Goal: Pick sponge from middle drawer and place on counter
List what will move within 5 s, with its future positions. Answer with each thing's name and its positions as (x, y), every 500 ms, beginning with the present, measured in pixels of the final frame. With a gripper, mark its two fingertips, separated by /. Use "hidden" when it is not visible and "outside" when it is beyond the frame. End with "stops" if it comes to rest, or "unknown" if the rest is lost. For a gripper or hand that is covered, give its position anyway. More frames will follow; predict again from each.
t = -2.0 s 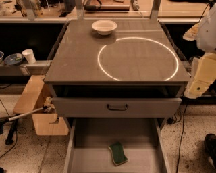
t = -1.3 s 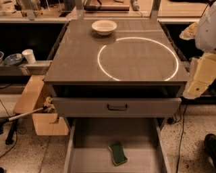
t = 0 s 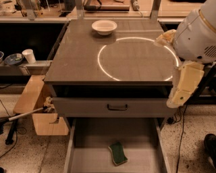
robot gripper: (155, 43)/(170, 105) (153, 43)/(168, 105) (150, 46)/(166, 107) (147, 49)/(162, 108) (143, 53)/(159, 110) (147, 67)/(161, 127) (150, 79)/(161, 141) (150, 87)/(157, 149) (149, 90)/(155, 150) (147, 95)/(153, 152) (147, 97)/(153, 153)

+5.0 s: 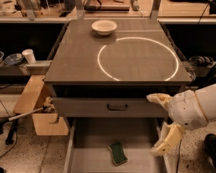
robot gripper: (147, 97)/(153, 153) (145, 94)/(146, 146) (144, 98)/(144, 150) (143, 106)/(141, 155) (142, 107)/(140, 156) (140, 110)/(136, 155) (138, 112)/(134, 154) (136, 115)/(132, 154) (135, 118)/(130, 154) (134, 120)/(129, 155) (134, 120)/(127, 155)

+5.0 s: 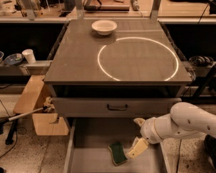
robot gripper: (134, 120)/(127, 155) (132, 124)/(121, 159) (131, 125)/(119, 160) (129, 127)/(114, 161) (128, 127)/(111, 160) (128, 130)/(110, 160) (127, 130)/(110, 161) (127, 132)/(109, 161) (129, 131)/(111, 158) stops

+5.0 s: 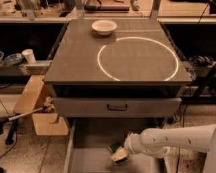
robot gripper: (130, 132)/(112, 158) (127, 133)/(110, 160) (127, 135)/(110, 161) (126, 136)/(109, 162) (127, 137)/(109, 162) (130, 139)/(110, 163) (130, 139)/(110, 164) (128, 140)/(110, 163) (125, 142)/(111, 159) (123, 143)/(112, 157) (123, 144)/(112, 157)

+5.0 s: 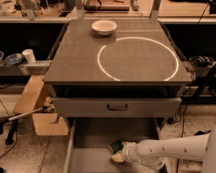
green sponge: (118, 152) (119, 151) (120, 149) (122, 147) (125, 144) (126, 143) (127, 141) (129, 141) (130, 141) (131, 140) (133, 140)
robot gripper: (123, 144)/(112, 157) (124, 143)/(113, 156) (125, 141)/(114, 154) (127, 138)/(116, 152) (129, 136)/(118, 150) (131, 135)/(120, 148) (132, 132)/(121, 146) (134, 133)/(123, 147) (135, 132)/(123, 146) (136, 131)/(124, 146) (139, 131)/(126, 146)

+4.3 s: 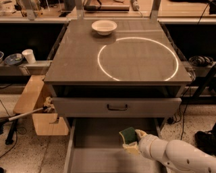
green sponge: (130, 140) (132, 140) (134, 140) (135, 140) (136, 137) (138, 132) (141, 128) (143, 127) (145, 122) (146, 119) (147, 116)
robot gripper: (136, 131)/(124, 146) (138, 131)/(125, 146) (140, 131)/(127, 146) (141, 131)/(127, 146) (142, 128)/(128, 143) (144, 123)/(130, 138) (148, 119)/(133, 134) (150, 117)/(134, 133) (152, 113)/(135, 129) (153, 109)/(136, 125) (154, 106)/(137, 123)

